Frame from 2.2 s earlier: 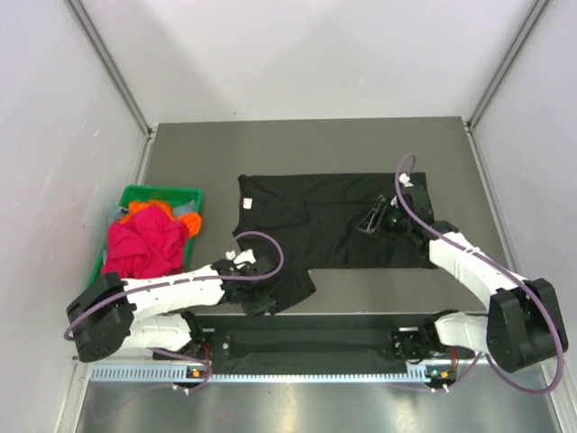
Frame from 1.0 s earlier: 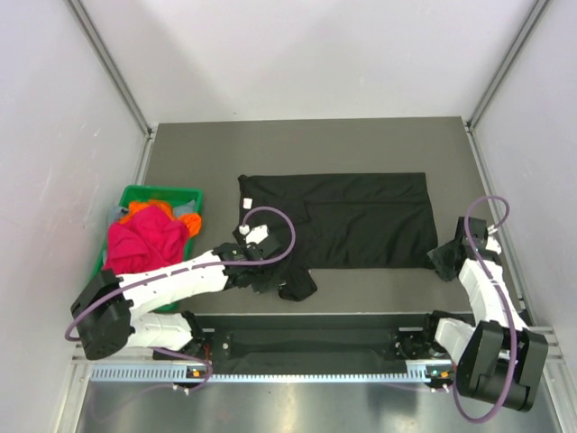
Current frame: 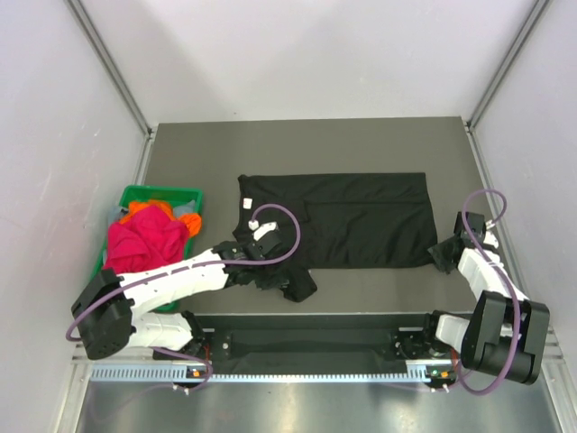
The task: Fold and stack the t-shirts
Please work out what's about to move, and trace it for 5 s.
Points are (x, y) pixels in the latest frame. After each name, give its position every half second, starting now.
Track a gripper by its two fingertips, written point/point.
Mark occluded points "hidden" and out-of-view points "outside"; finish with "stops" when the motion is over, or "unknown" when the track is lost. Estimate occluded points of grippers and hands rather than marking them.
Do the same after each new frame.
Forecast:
black t-shirt: (328, 226) (329, 226) (329, 226) (329, 226) (332, 223) (335, 216) (335, 210) (335, 206) stops
robot's left gripper: (285, 284)/(285, 284) (286, 276)/(286, 276) (287, 277)/(287, 277) (286, 276)/(286, 276) (284, 259)/(284, 259) (273, 219)/(273, 219) (262, 181)/(262, 181) stops
robot's right gripper: (432, 257)/(435, 262) (433, 260)/(439, 270) (432, 264)/(438, 274) (433, 263)/(437, 269) (436, 265)/(436, 265) (438, 242)/(438, 242) (430, 223)/(430, 223) (432, 209)/(432, 209) (429, 207)/(429, 207) (426, 203)/(426, 203) (426, 201)/(426, 201)

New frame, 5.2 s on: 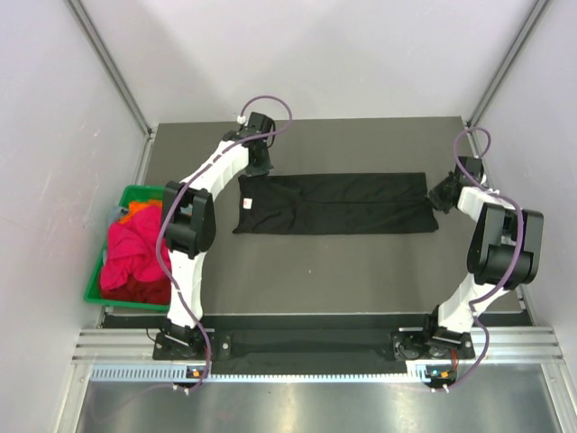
robot's left gripper: (261, 175)/(262, 175) (251, 182)/(257, 180) (248, 225)/(252, 224) (234, 221)/(239, 221) (236, 227)/(246, 224) (235, 237)/(240, 236) (231, 236)/(238, 234) (234, 190)/(244, 187) (233, 180)/(239, 177) (238, 181)/(243, 179) (242, 181)/(242, 181)
robot's right gripper: (425, 200)/(427, 201) (419, 191)/(426, 198) (414, 214)/(421, 220) (422, 225)/(427, 229) (424, 226)/(427, 229) (426, 226)/(429, 229) (430, 227)/(434, 230) (435, 222)/(443, 229) (431, 207)/(440, 215) (405, 211)/(414, 218) (403, 208)/(412, 215)

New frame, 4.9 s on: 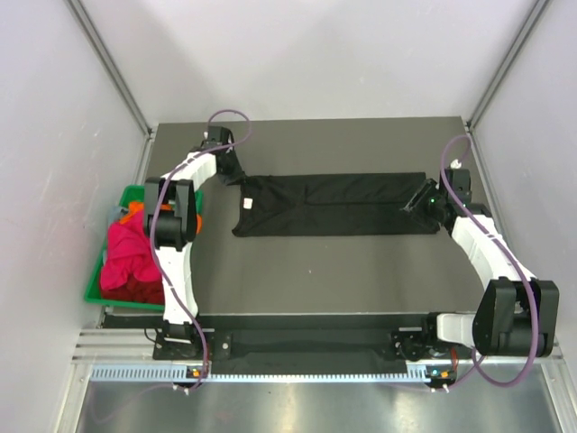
black t-shirt: (335, 205) (331, 199) (324, 188) stops
robot's left gripper: (241, 183)/(244, 181) (244, 171)/(244, 171) (251, 142)/(251, 142) (245, 125)/(254, 119) (229, 130)/(239, 124) (232, 178)/(239, 172) (229, 188)/(235, 183) (227, 190)/(234, 185) (228, 192)/(234, 187) (228, 190)/(235, 185) (226, 187)/(233, 181)
robot's right gripper: (403, 209)/(412, 216) (399, 209)/(408, 216) (401, 198)/(410, 205) (403, 192)/(413, 196) (373, 224)/(382, 219) (381, 246)/(387, 238) (389, 246)/(395, 238) (389, 240)/(396, 231) (392, 243)/(398, 235) (394, 238)/(396, 235) (394, 235)/(394, 235)

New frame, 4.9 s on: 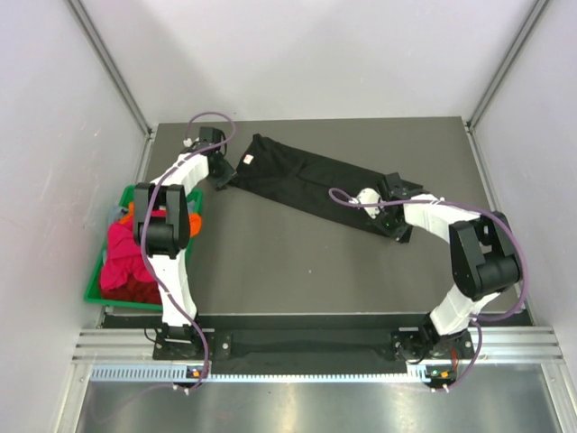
black t-shirt: (324, 188) (324, 188) (323, 189) (320, 195) (311, 205) (307, 209) stops
robot's left gripper: (226, 187)/(233, 181) (228, 185)/(232, 181) (234, 169)/(234, 169) (234, 160)/(234, 160) (234, 154)/(234, 154) (238, 147)/(238, 147) (230, 153)/(239, 146) (225, 146)/(235, 140) (262, 236)/(273, 232) (270, 253)/(279, 248) (280, 271)/(290, 266)
robot's right gripper: (394, 235)/(394, 235) (394, 235)/(394, 235) (385, 240)/(385, 240) (359, 256)/(359, 256) (326, 276)/(326, 276) (314, 280)/(314, 280) (300, 282)/(307, 279) (325, 253)/(333, 252) (335, 256)/(341, 254) (334, 270)/(336, 269) (339, 268)/(341, 268)

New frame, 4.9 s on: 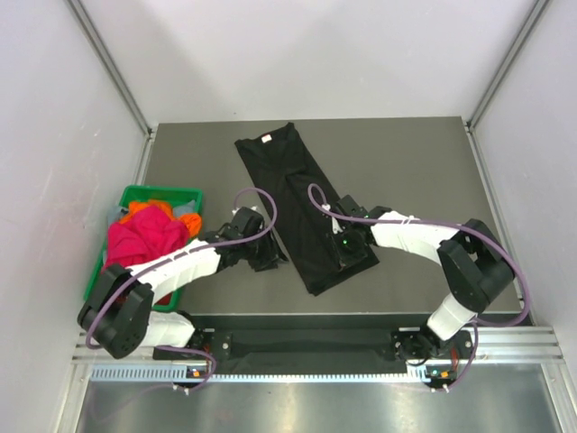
black t-shirt: (306, 210) (306, 210) (306, 210) (305, 211) (300, 220) (294, 227) stops
robot's left gripper: (278, 265)/(288, 261) (292, 284)/(302, 280) (305, 288)/(314, 284) (312, 287)/(312, 287) (291, 298)/(291, 298) (273, 309)/(273, 309) (260, 309)/(273, 307) (260, 317)/(271, 312) (264, 320)/(272, 316) (264, 313)/(274, 308) (265, 314)/(274, 309)
robot's right gripper: (340, 268)/(340, 268) (337, 262)/(344, 260) (342, 250)/(350, 248) (349, 253)/(357, 251) (353, 265)/(361, 264) (348, 285)/(356, 285) (344, 288)/(351, 288) (343, 295)/(350, 295) stops

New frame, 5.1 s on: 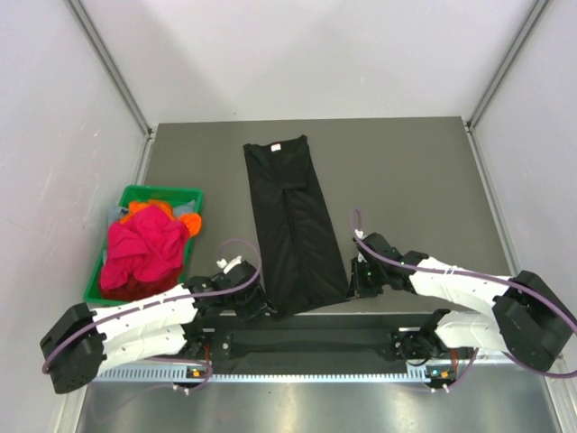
black t-shirt: (294, 227) (294, 227) (292, 219) (289, 207) (289, 197) (288, 193) stops
robot's left gripper: (266, 315)/(274, 310) (275, 310)/(275, 310) (277, 282)/(277, 282) (268, 241)/(268, 241) (263, 213)/(263, 213) (259, 199)/(259, 199) (256, 200)/(256, 200) (251, 194)/(252, 194) (243, 191)/(247, 188) (252, 206)/(252, 206) (253, 185)/(254, 185)
robot's right gripper: (348, 296)/(348, 296) (348, 295)/(348, 295) (339, 273)/(339, 273) (317, 233)/(317, 233) (318, 200)/(318, 200) (315, 185)/(315, 185) (314, 179)/(314, 179) (314, 179)/(316, 179) (315, 182)/(323, 180) (317, 184)/(321, 183) (311, 176)/(315, 175)

